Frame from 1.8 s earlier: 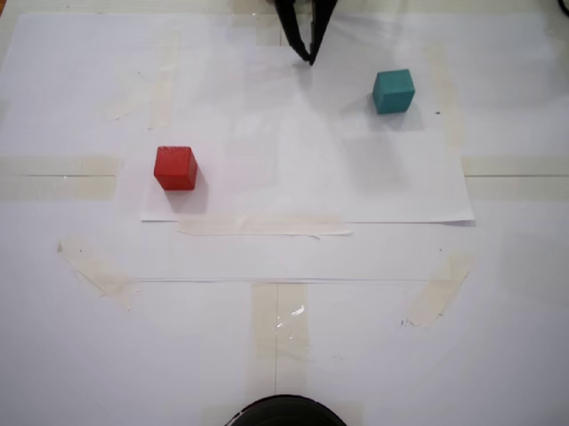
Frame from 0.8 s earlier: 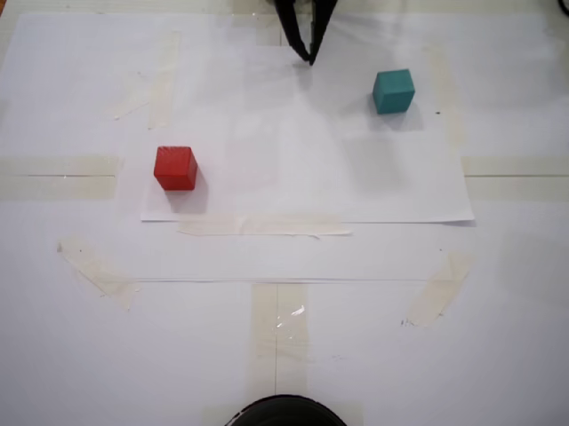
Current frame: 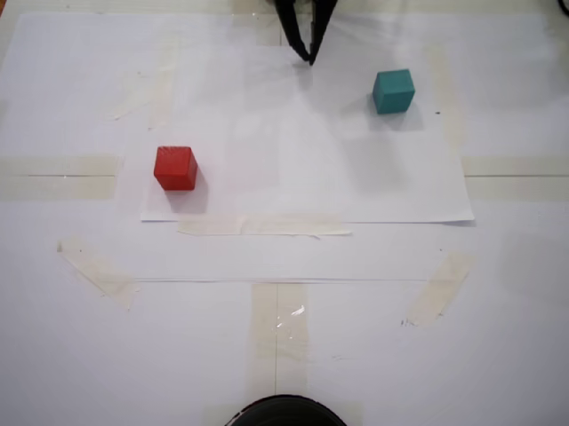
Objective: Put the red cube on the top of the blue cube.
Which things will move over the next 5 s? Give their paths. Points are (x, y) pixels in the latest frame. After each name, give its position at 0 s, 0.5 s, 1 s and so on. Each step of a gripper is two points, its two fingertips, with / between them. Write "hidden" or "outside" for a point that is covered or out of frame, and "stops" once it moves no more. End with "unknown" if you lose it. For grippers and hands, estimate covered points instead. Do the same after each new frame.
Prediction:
black robot gripper: (307, 60)/(311, 65) (307, 60)/(311, 65) (305, 60)/(309, 65) (289, 40)/(294, 45) (274, 20)/(280, 26) (255, 4)/(261, 11) (235, 2)/(242, 7) (233, 0)/(239, 2) (224, 9)/(230, 12) (207, 23)/(213, 30) (180, 65)/(187, 73)

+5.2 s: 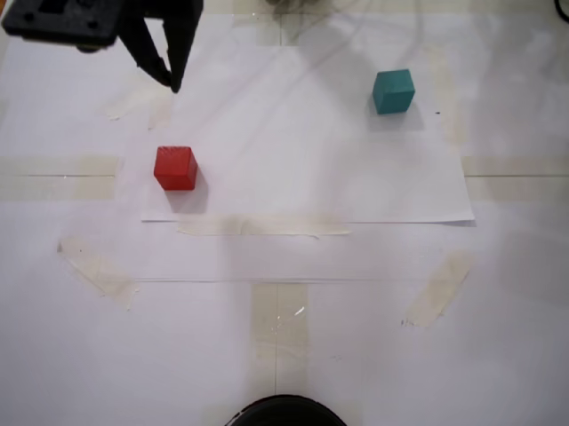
black robot gripper: (168, 85)/(175, 92) (161, 111)/(168, 117) (143, 127)/(167, 130) (122, 137)/(176, 141) (122, 146)/(180, 153) (126, 150)/(183, 156) (133, 155)/(189, 161) (148, 165)/(204, 170) (151, 171)/(205, 176) (154, 171)/(206, 176) (160, 171)/(205, 176)

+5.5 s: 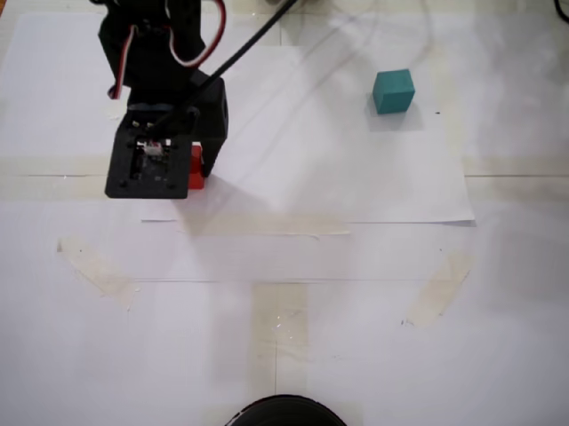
red cube: (184, 167) (215, 116) (246, 65) (276, 14) (336, 8) (389, 4) (413, 6) (413, 16) (415, 43) (404, 63) (401, 70)
black robot gripper: (165, 172)/(204, 177) (196, 122)/(236, 126) (226, 72)/(267, 75) (256, 22)/(299, 24) (313, 18)/(357, 15) (364, 14)/(409, 7) (388, 17)/(432, 8) (387, 30)/(431, 19) (389, 57)/(431, 46) (379, 77)/(421, 67) (377, 84)/(418, 73)

